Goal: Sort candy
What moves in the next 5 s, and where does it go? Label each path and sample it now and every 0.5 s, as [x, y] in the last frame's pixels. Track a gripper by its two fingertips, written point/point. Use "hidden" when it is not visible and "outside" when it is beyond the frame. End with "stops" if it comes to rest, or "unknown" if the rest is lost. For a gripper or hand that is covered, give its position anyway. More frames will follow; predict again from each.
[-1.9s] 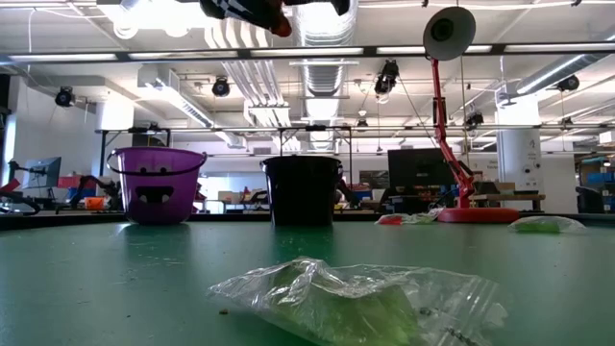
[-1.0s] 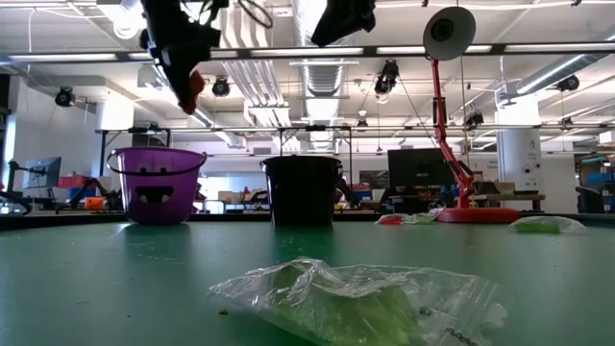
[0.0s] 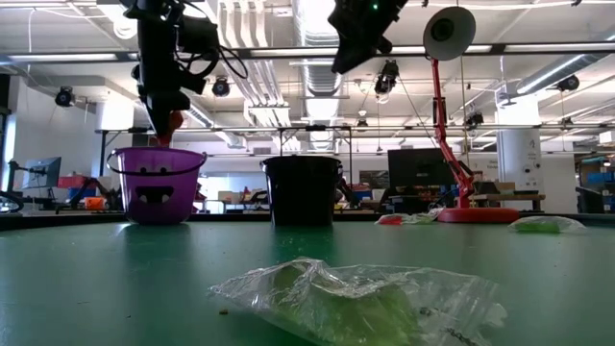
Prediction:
robot's left gripper: [160, 134]/[160, 134] [167, 138]/[168, 139] [170, 133]/[174, 137] [186, 114]/[190, 117] [183, 114]/[186, 117] stops
robot's right gripper: [335, 74]/[340, 76] [343, 80]/[348, 81] [349, 87]/[356, 89] [363, 139]/[369, 140] [367, 188]/[372, 187] [381, 195]/[383, 194] [394, 202]/[396, 202] [393, 209]/[397, 209] [398, 217]/[403, 216] stops

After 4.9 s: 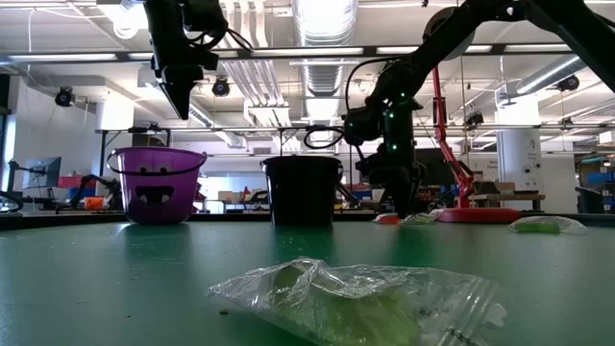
red candy in clear wrapper: [389, 218] [390, 212] [382, 179] [341, 115] [319, 117] hidden hidden hidden hidden hidden hidden
robot's left gripper: [182, 117]/[185, 118] [182, 117]/[185, 119] [182, 117]/[185, 119] [183, 117]/[186, 119] [180, 117]/[183, 119] [173, 118]/[176, 120] [172, 118]/[175, 120] [169, 125]/[173, 127] [159, 128]/[160, 130] [157, 101]/[164, 95] [109, 105]/[115, 91]
robot's right gripper: [402, 219]/[404, 218] [406, 218]/[406, 218] [396, 181]/[396, 181] [346, 118]/[346, 118] [326, 111]/[326, 111] [317, 139]/[317, 139] [309, 123]/[313, 129] [298, 86]/[302, 93] [307, 87]/[313, 91] [324, 104]/[330, 108] [341, 101]/[346, 105]

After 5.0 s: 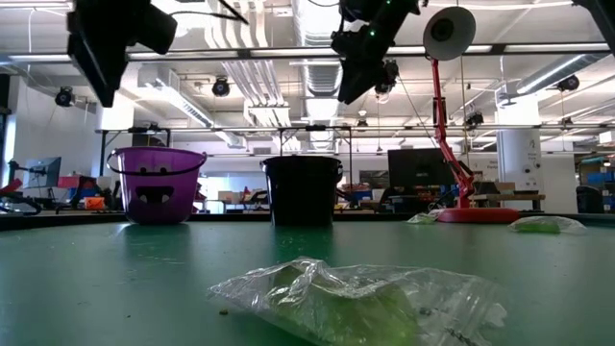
green candy in clear wrapper: hidden hidden hidden hidden hidden hidden [8, 186] [129, 142] [222, 128] [262, 118] [285, 134]
robot's left gripper: [109, 105]/[115, 91] [59, 115]/[79, 94] outside outside outside outside outside [135, 151]/[135, 151] [225, 131]/[225, 131] [270, 119]/[270, 119] [291, 132]/[291, 132]
robot's right gripper: [341, 101]/[346, 105] [341, 87]/[347, 91] [346, 90]/[351, 93] [344, 87]/[349, 91] [344, 86]/[349, 90] [350, 89]/[354, 93] [358, 92]/[362, 95] [366, 89]/[369, 93] stops

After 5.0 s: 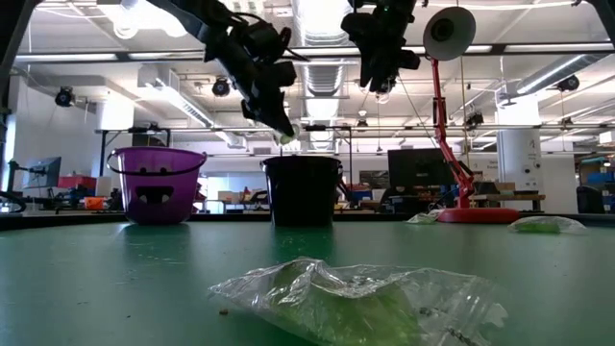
green candy in clear wrapper: [285, 134] [280, 149] hidden hidden hidden hidden hidden hidden hidden hidden hidden
robot's left gripper: [291, 132]/[291, 132] [280, 147]/[280, 147] [282, 146]/[282, 144] [269, 114]/[269, 110] [235, 99]/[234, 94] [208, 77]/[207, 70] [188, 48]/[184, 41] stops
robot's right gripper: [364, 87]/[371, 92] [363, 87]/[371, 92] [362, 85]/[370, 91] [357, 65]/[364, 73] [369, 65]/[375, 74] [340, 73]/[346, 82] [332, 35]/[347, 56] [335, 24]/[356, 58] [328, 76]/[365, 133] [378, 47]/[410, 140] [456, 105]/[466, 183]

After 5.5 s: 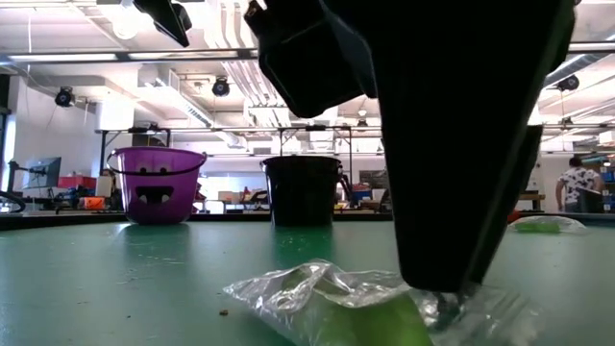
green candy in clear wrapper: [384, 309] [388, 299] [392, 290] [400, 278] [411, 301] [410, 300] [406, 295] [402, 291] [415, 288] [378, 204] [328, 136]
robot's right gripper: [516, 83]/[508, 185] [532, 140]/[522, 209] [536, 187]/[536, 188] [517, 23]/[517, 23] [505, 65]/[504, 70] [495, 45]/[479, 118] [446, 54]/[435, 148] [467, 196]/[456, 242] [496, 218]/[496, 218] [445, 125]/[445, 125] [335, 112]/[335, 112]

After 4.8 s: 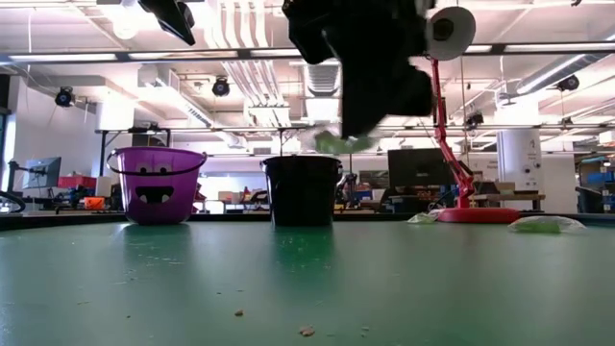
green candy in clear wrapper: [338, 140] [313, 131] [311, 137] hidden hidden hidden hidden hidden hidden hidden hidden
green candy in clear wrapper: [546, 225] [546, 225] [546, 225] [546, 225] [546, 225] [546, 225] [546, 225] [546, 225] [546, 225] [548, 223] [487, 189]
robot's left gripper: [192, 43]/[188, 37] [194, 46]/[191, 40] [197, 63]/[196, 58] [194, 66]/[194, 60] [189, 68]/[189, 62] [189, 68]/[189, 62] [191, 68]/[190, 62] [191, 68]/[191, 62] [197, 67]/[196, 61] stops
robot's right gripper: [357, 103]/[357, 103] [322, 119]/[322, 119] [315, 134]/[315, 134] [314, 136]/[315, 137] [335, 131]/[341, 134] [434, 123]/[439, 126] [526, 149]/[524, 149] [537, 192]/[534, 193] [542, 227]/[537, 227] [542, 228]/[542, 228] [424, 154]/[424, 155]

